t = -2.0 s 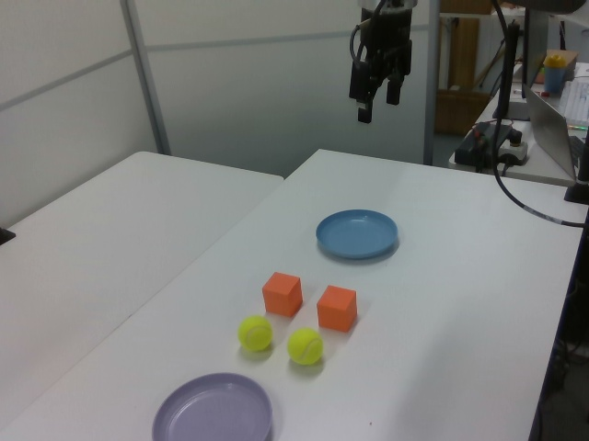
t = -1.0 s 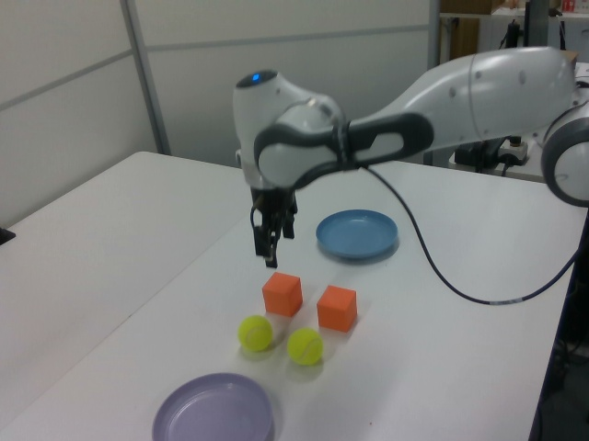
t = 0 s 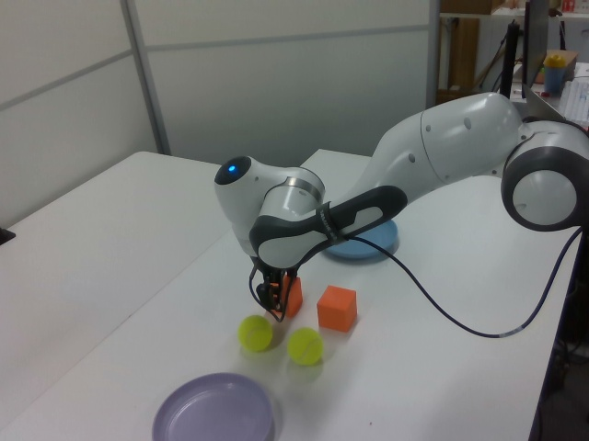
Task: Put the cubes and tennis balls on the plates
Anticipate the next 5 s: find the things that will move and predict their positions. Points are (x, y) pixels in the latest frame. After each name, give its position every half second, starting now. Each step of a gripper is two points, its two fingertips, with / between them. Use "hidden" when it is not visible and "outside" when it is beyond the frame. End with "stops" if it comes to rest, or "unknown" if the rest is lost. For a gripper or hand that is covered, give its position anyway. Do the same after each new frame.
orange cube: (283, 296) (282, 293) (283, 282) (285, 281) (286, 280) (294, 263) (321, 232) (350, 230) stops
gripper: (298, 276)/(285, 307) (297, 287)/(290, 304) (292, 263)/(277, 289) (293, 246)/(276, 277) (298, 254)/(283, 285) (299, 261)/(289, 282) (348, 214)/(336, 232) (362, 203)/(343, 230) (349, 221)/(333, 251) (353, 267)/(344, 303) (355, 289)/(347, 326)

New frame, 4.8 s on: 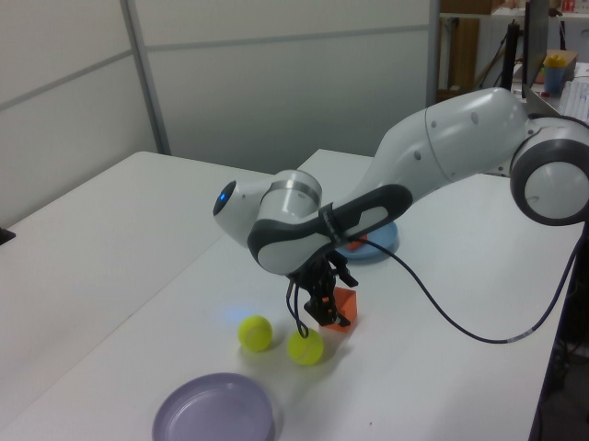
orange cube: (338, 309) (335, 305) (351, 243) (364, 233) (369, 233) (369, 234) (369, 234) hidden hidden hidden hidden
yellow tennis ball: (255, 333) (255, 333) (255, 333) (255, 333) (255, 333) (255, 333) (255, 333) (255, 333) (255, 332) (235, 331) (213, 361)
gripper: (357, 285)/(350, 321) (350, 290)/(344, 319) (366, 235)/(357, 256) (384, 222)/(374, 242) (383, 207)/(368, 235) (315, 225)/(301, 255) (265, 281)/(252, 316) (249, 311)/(239, 350) (264, 309)/(255, 348) (261, 317)/(254, 346) (216, 345)/(207, 378)

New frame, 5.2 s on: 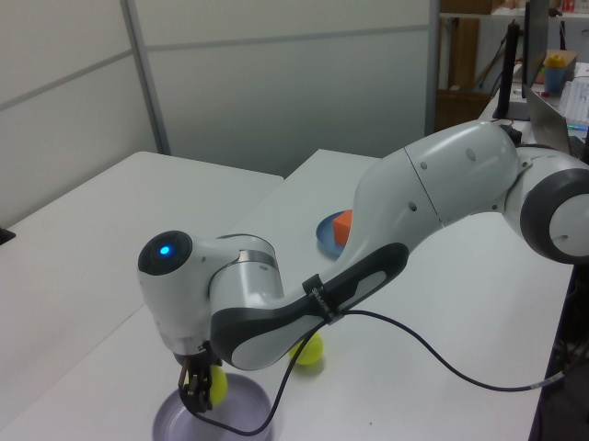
yellow tennis ball: (207, 385) (224, 393) (232, 387) stops
yellow tennis ball: (305, 346) (305, 346) (305, 346) (305, 346) (263, 330) (224, 389) (219, 414) (226, 421) (238, 421) (248, 421) (248, 421)
gripper: (218, 361)/(208, 400) (251, 325)/(240, 373) (316, 305)/(314, 348) (312, 330)/(312, 370) (278, 311)/(275, 341) (216, 368)/(209, 403) (222, 393)/(213, 433) (261, 285)/(244, 328) (331, 190)/(305, 215) (351, 151)/(324, 173) (352, 149)/(328, 172)

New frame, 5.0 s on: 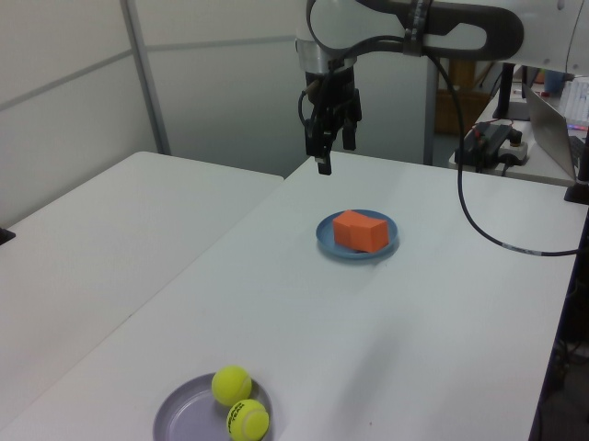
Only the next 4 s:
gripper: (352, 149)/(328, 172) (362, 140)/(338, 162) (370, 132)/(344, 154) (383, 122)/(356, 142) (385, 119)/(357, 139) (387, 118)/(359, 138) (387, 118)/(359, 137) (390, 116)/(361, 136) (399, 123)/(375, 144)

